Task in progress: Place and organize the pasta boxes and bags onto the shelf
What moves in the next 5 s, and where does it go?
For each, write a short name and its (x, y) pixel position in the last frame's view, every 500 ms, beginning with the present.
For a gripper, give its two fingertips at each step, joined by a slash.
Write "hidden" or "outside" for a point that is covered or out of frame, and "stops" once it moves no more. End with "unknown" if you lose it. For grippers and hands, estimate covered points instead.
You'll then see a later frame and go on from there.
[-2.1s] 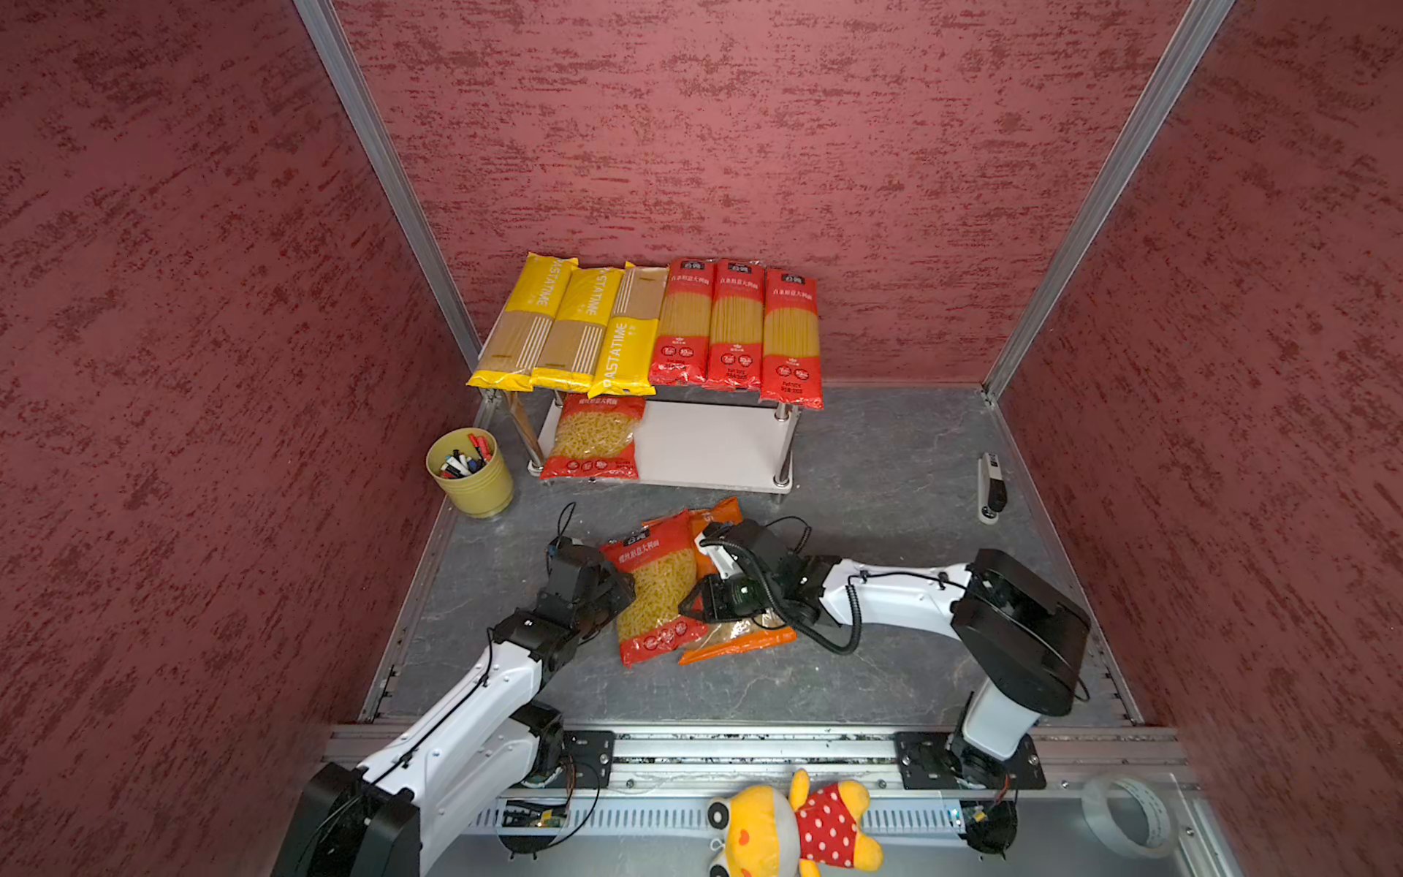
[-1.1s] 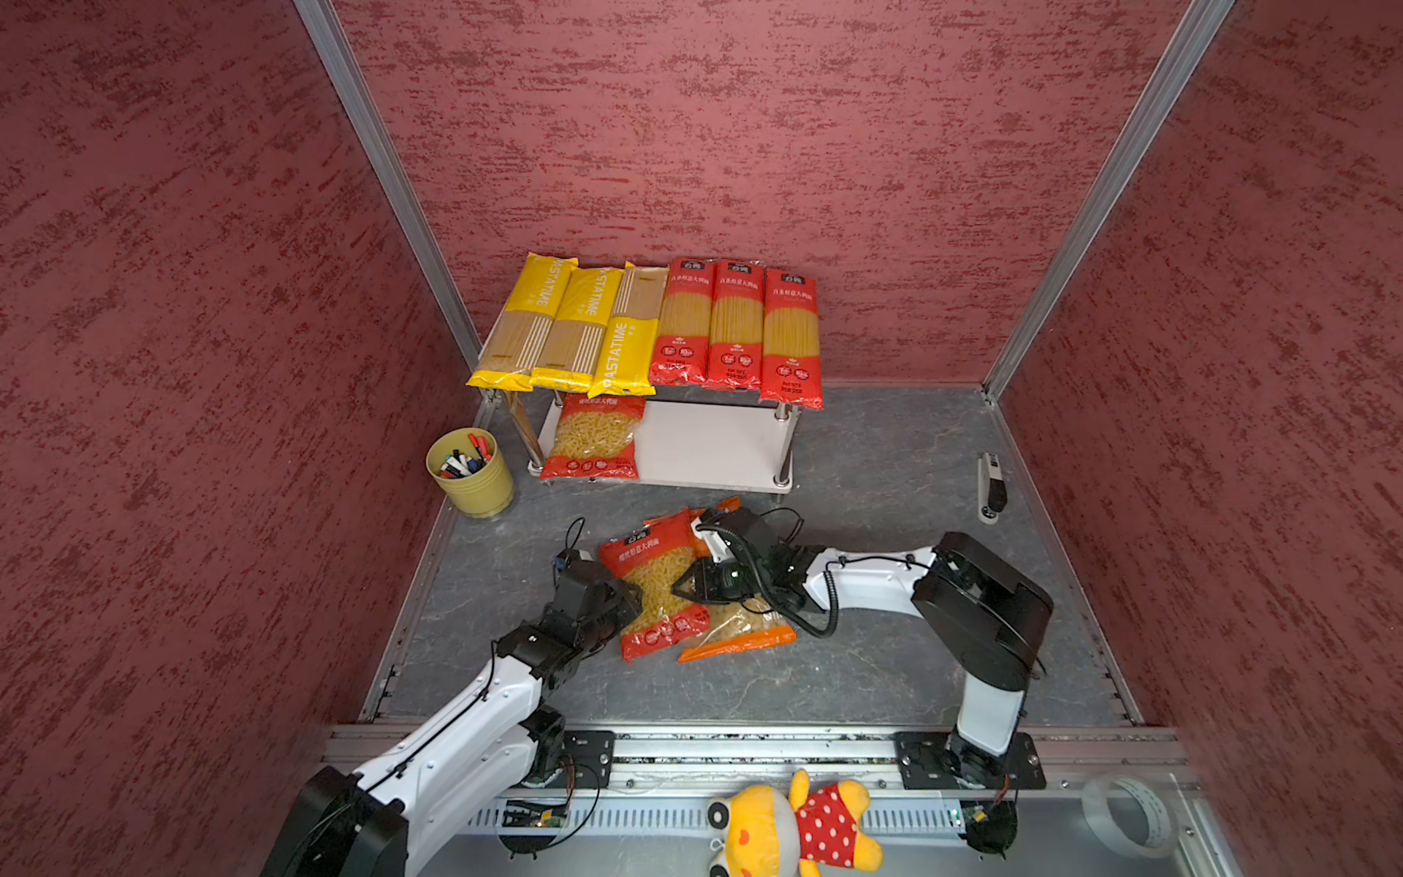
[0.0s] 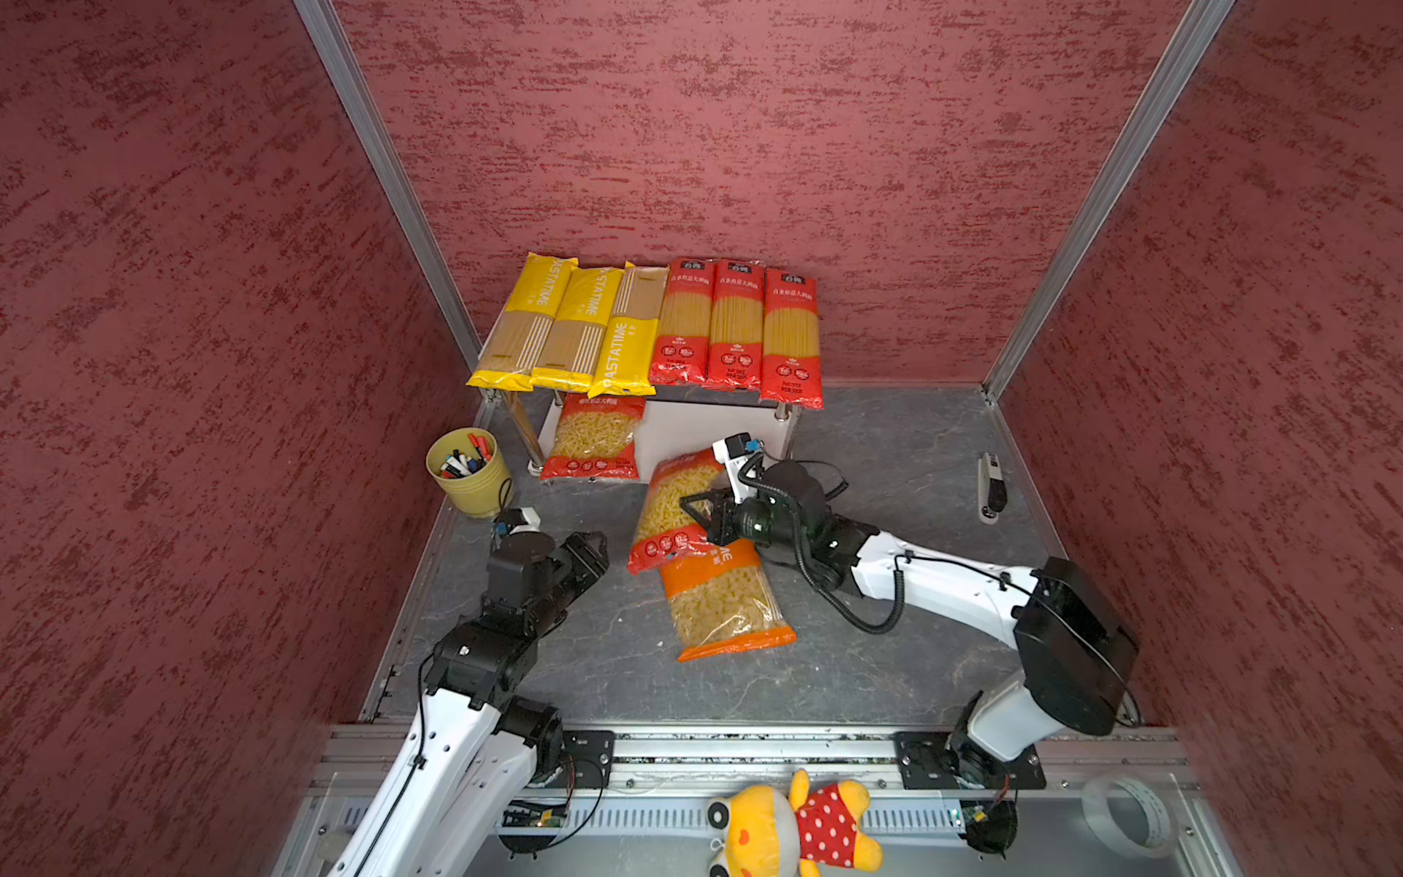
red pasta bag: (677, 509) (666, 453) (666, 441) (678, 446) (686, 447) (686, 449) (686, 449) (686, 449) (686, 445) (670, 443) (671, 444)
robot's left gripper: (579, 558)/(603, 537) (583, 570)/(607, 548) (587, 572)/(611, 551) (589, 571)/(614, 551) (605, 558)/(627, 528) (627, 505)/(642, 478) (641, 491)/(656, 467) (647, 489)/(656, 472) (652, 465)/(655, 462) (633, 465)/(637, 462) (631, 479)/(642, 467)
robot's right gripper: (683, 500)/(684, 500) (669, 449)/(671, 448) (671, 419)/(673, 418) (689, 440)/(695, 439) (705, 451)/(721, 454) (724, 496)/(742, 500) (729, 514)/(747, 521) (703, 491)/(718, 500) (705, 482)/(708, 484) (691, 474)/(692, 474) (701, 465)/(709, 471)

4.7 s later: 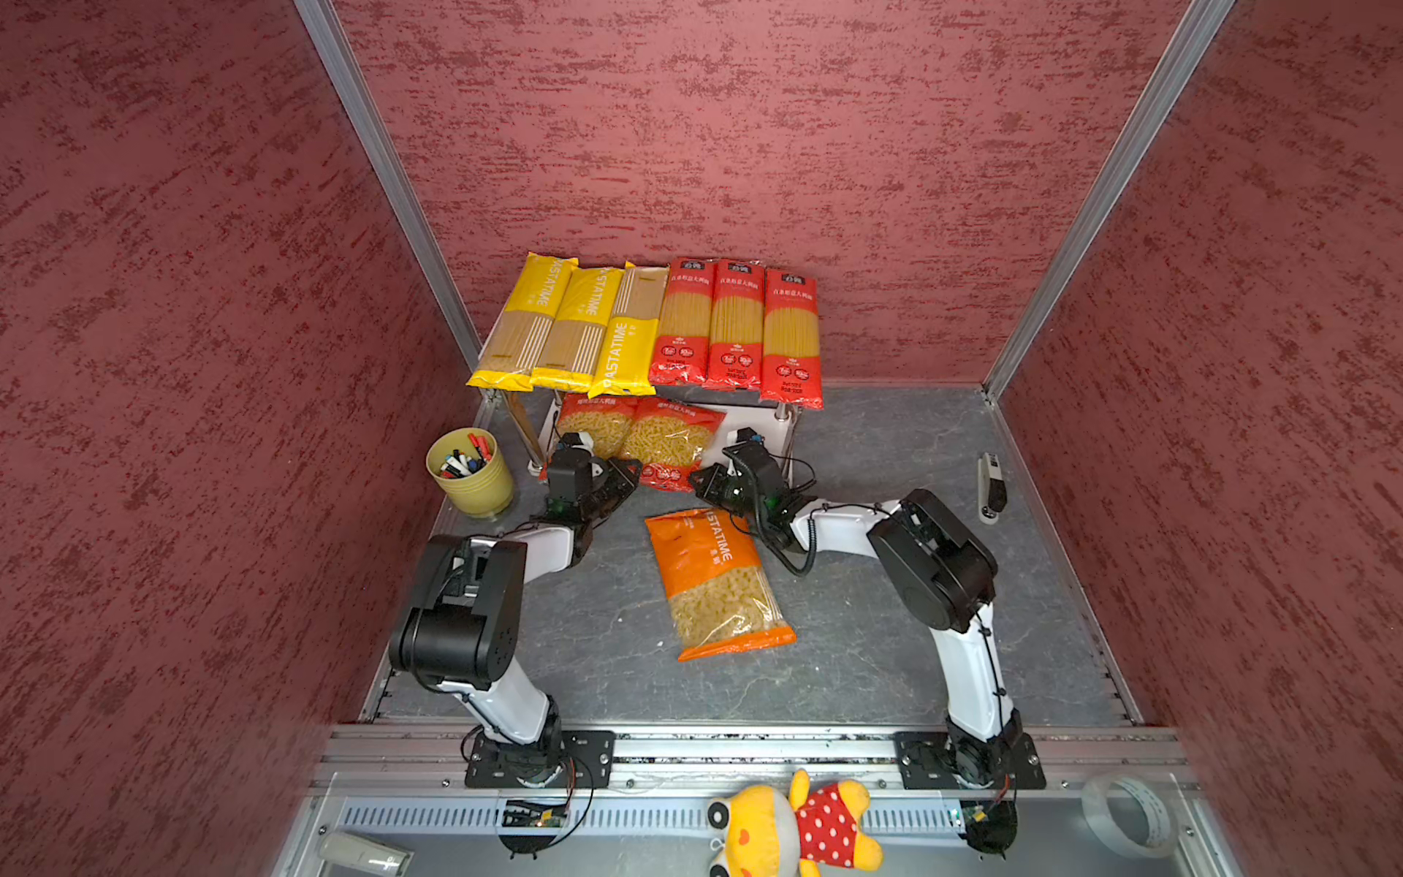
orange pasta bag: (717, 581) (717, 581) (717, 581) (717, 581) (704, 581) (695, 581) (695, 581) (693, 583) (697, 587) (699, 581) (702, 551)
robot's left gripper: (635, 468)/(639, 463) (623, 483)/(639, 465) (619, 522)/(639, 503) (645, 595)/(675, 576) (650, 610)/(681, 589) (640, 611)/(676, 590) (658, 600)/(676, 588) (663, 604)/(669, 600) (664, 600)/(666, 600) (668, 586)/(669, 585) (673, 548)/(675, 548)
robot's right gripper: (694, 473)/(696, 474) (704, 470)/(717, 478) (732, 503)/(749, 510) (757, 557)/(778, 561) (720, 579)/(740, 579) (726, 577)/(748, 581) (723, 583)/(729, 584) (726, 580)/(729, 581) (728, 576)/(728, 576) (729, 567)/(729, 567) (733, 538)/(733, 538)

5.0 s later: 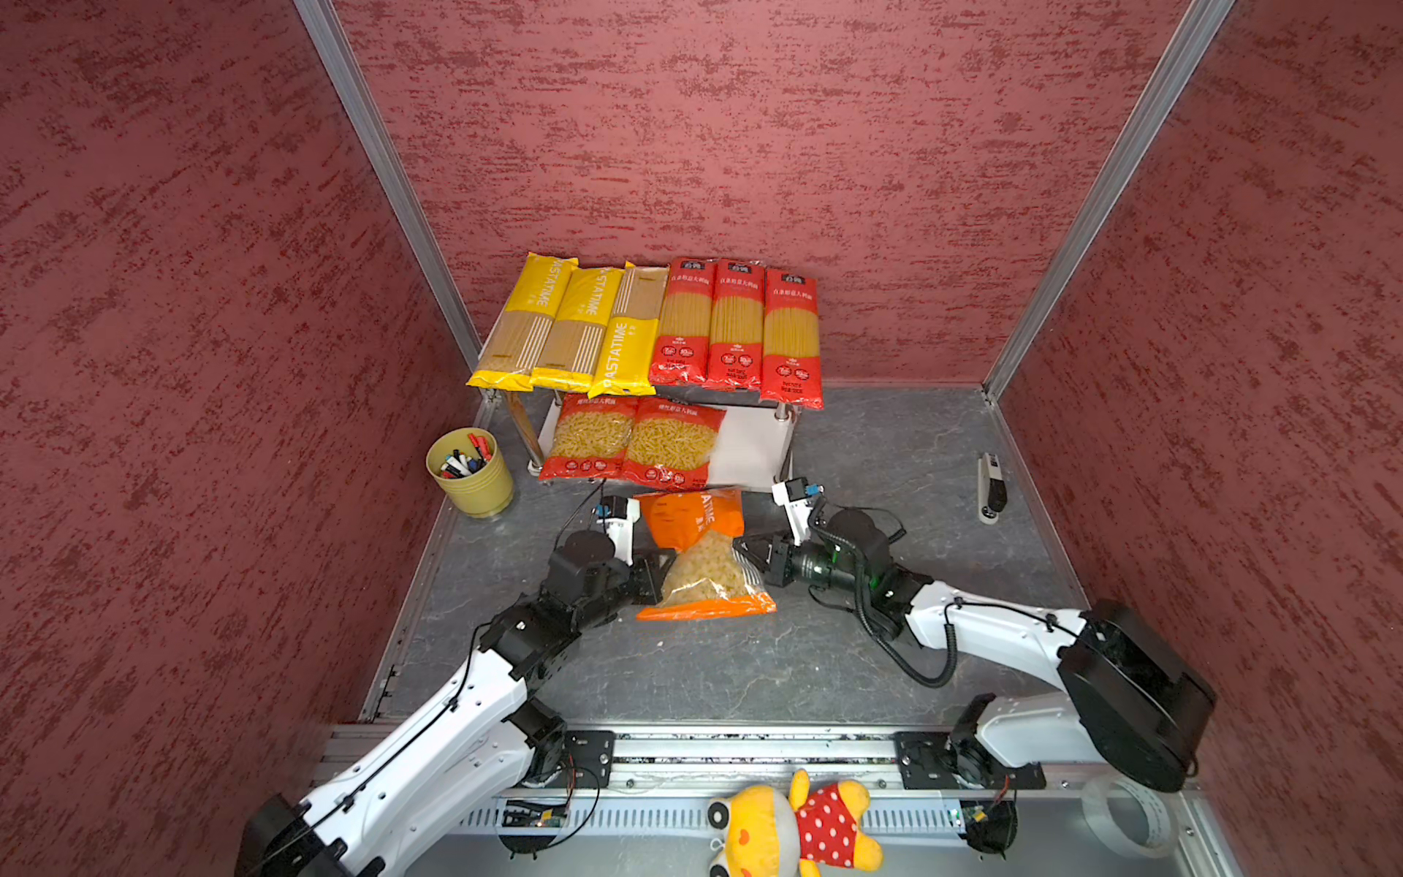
orange pasta bag: (701, 555) (709, 498) (715, 460) (717, 457) (732, 449) stops
robot's left gripper: (673, 554)/(674, 554) (681, 480)/(683, 481) (690, 442)/(691, 442) (688, 439)/(690, 439) (712, 424)/(713, 424) (729, 405)/(731, 405) (719, 415)/(720, 415) (731, 423)/(732, 423) (713, 435)/(731, 435) (701, 457)/(723, 455) (712, 476)/(717, 475)
robot's right gripper: (733, 543)/(733, 543) (735, 487)/(735, 487) (738, 457)/(740, 457) (738, 469)/(756, 463) (770, 508)/(791, 506) (792, 529)/(812, 531) (791, 532)/(810, 535) stops

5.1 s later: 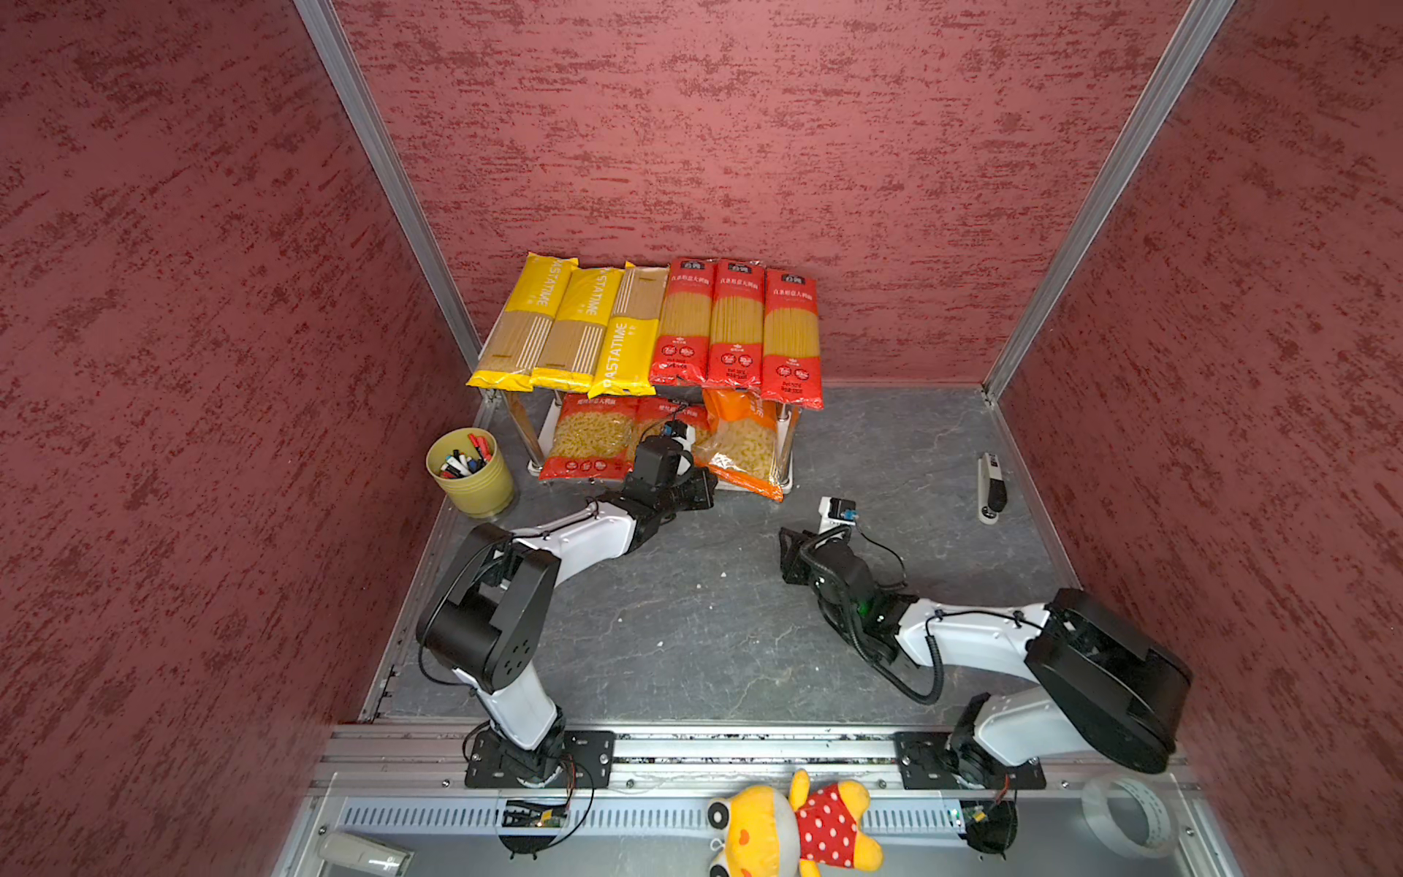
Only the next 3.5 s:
robot's left gripper: (711, 479)/(717, 479) (704, 481)/(718, 482) (645, 486)/(668, 488) (574, 484)/(614, 480) (524, 507)/(566, 495) (534, 498)/(574, 491) (541, 491)/(592, 484) (540, 489)/(591, 482)
robot's right gripper: (781, 533)/(800, 535) (790, 522)/(811, 524) (822, 501)/(845, 504) (876, 479)/(903, 485) (934, 485)/(972, 496) (954, 492)/(989, 504) (938, 494)/(977, 505) (932, 490)/(983, 504)

